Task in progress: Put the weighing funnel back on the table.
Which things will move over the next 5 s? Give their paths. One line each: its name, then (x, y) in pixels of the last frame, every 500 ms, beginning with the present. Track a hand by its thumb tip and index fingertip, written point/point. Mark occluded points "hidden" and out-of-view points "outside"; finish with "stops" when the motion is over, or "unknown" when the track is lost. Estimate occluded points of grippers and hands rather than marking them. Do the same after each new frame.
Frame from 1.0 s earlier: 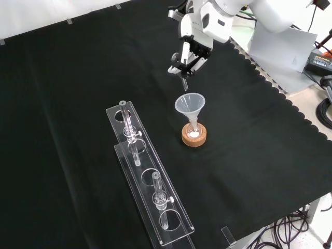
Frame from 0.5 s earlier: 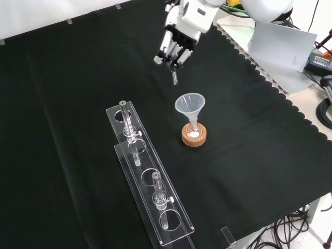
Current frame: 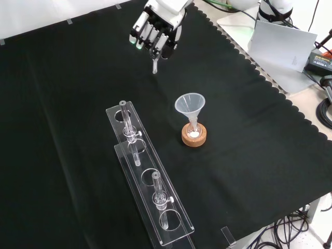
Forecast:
clear glass weighing funnel: (156, 56) (142, 47) (131, 44) (131, 44) (134, 46) (137, 49) (136, 56) (136, 62) (135, 68) (133, 74) (134, 79)
five-fingered robot hand: (164, 56)/(154, 56) (150, 50)/(137, 47) (140, 49)/(126, 43) (140, 49)/(125, 43) (142, 52)/(127, 45) (145, 54)/(130, 48) (144, 61)/(129, 55) (143, 67)/(128, 62) (142, 73)/(127, 68) (140, 79)/(125, 74) (140, 84)/(126, 79)

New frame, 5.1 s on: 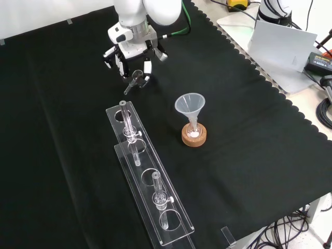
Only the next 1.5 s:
clear glass weighing funnel: (134, 80) (136, 88) stops
five-fingered robot hand: (141, 86)/(127, 80) (143, 92)/(129, 89) (139, 87)/(125, 86) (139, 81)/(119, 80)

